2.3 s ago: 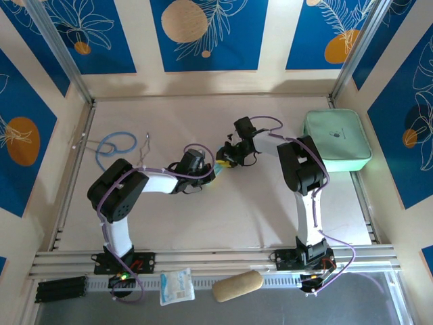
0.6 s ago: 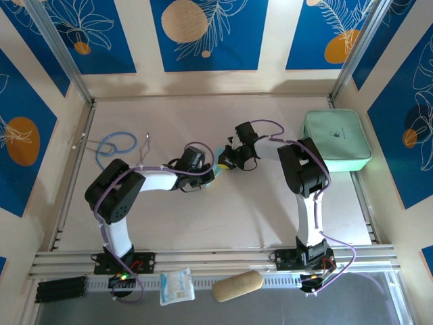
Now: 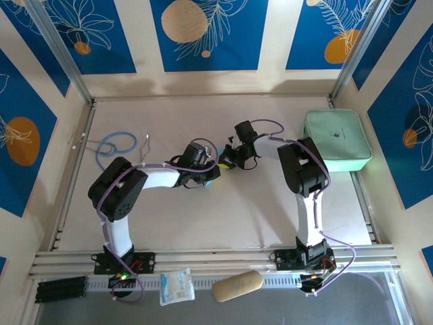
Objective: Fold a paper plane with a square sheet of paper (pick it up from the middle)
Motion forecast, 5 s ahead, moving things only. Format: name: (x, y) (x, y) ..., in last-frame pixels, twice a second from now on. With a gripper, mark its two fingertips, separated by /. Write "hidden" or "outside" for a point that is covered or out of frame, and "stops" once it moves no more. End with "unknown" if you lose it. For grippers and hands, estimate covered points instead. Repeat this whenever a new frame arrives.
light blue folded paper: (219, 162) (219, 162) (221, 164) (223, 166) (225, 168) stops
robot's left gripper: (218, 173)/(219, 173) (216, 176)/(217, 176) (213, 179)/(214, 178) (211, 182)/(213, 181) (206, 186)/(207, 186) (210, 173)/(212, 172) (215, 179)/(217, 179) (208, 189)/(209, 189) (179, 169)/(197, 166) (156, 166)/(178, 162) (160, 168)/(181, 164)
robot's right gripper: (220, 165)/(220, 165) (221, 165)/(221, 165) (222, 169)/(222, 169) (224, 172)/(224, 172) (225, 173)/(225, 173) (225, 172)/(225, 173) (225, 172)/(225, 173) (225, 172)/(225, 172) (223, 161)/(232, 164) (226, 166)/(239, 171) (229, 169)/(237, 173)

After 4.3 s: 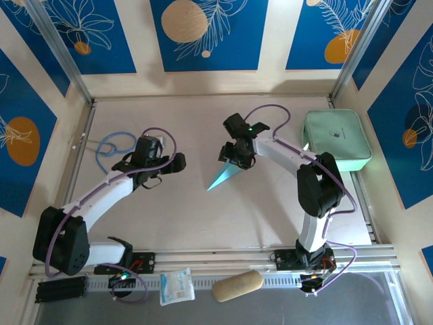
light blue folded paper: (230, 168) (228, 168) (226, 169) (217, 171) (207, 174) (203, 175) (204, 175) (205, 175) (205, 175) (205, 169) (208, 154)
robot's left gripper: (159, 164)/(181, 160) (159, 168)/(180, 164) (160, 166)/(180, 161) (154, 169)/(172, 160) (175, 169)/(185, 163) (193, 180)/(200, 176) (201, 184)/(207, 180) (202, 184)/(209, 182) (203, 185)/(208, 184) (200, 181)/(202, 181) (204, 161)/(205, 161)
robot's right gripper: (225, 161)/(238, 165) (227, 168)/(239, 173) (234, 173)/(235, 174) (210, 161)/(210, 161) (208, 173)/(208, 174) (211, 173)/(211, 174) (210, 174)/(211, 174) (210, 173)/(211, 174) (210, 173)/(211, 174) (215, 165)/(225, 168) (245, 157)/(258, 162)

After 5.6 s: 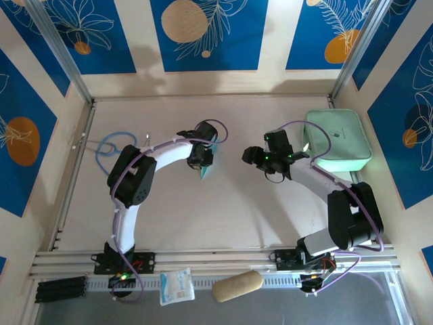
light blue folded paper: (206, 152) (206, 152) (202, 148) (202, 149) (202, 142) (203, 135) (204, 128) (201, 129) stops
robot's left gripper: (201, 162)/(205, 162) (204, 162)/(205, 162) (200, 158)/(201, 158) (198, 163)/(202, 163) (197, 162)/(204, 163) (196, 150)/(206, 150) (197, 140)/(207, 139) (197, 136)/(210, 135) (173, 121)/(196, 117) (112, 163)/(136, 155) (118, 165)/(142, 163)
robot's right gripper: (247, 157)/(259, 163) (246, 158)/(258, 164) (244, 160)/(256, 166) (243, 161)/(255, 167) (243, 161)/(255, 167) (243, 159)/(255, 165) (244, 159)/(255, 166) (245, 158)/(257, 164) (254, 141)/(274, 147) (279, 152)/(303, 156) (276, 153)/(299, 153)

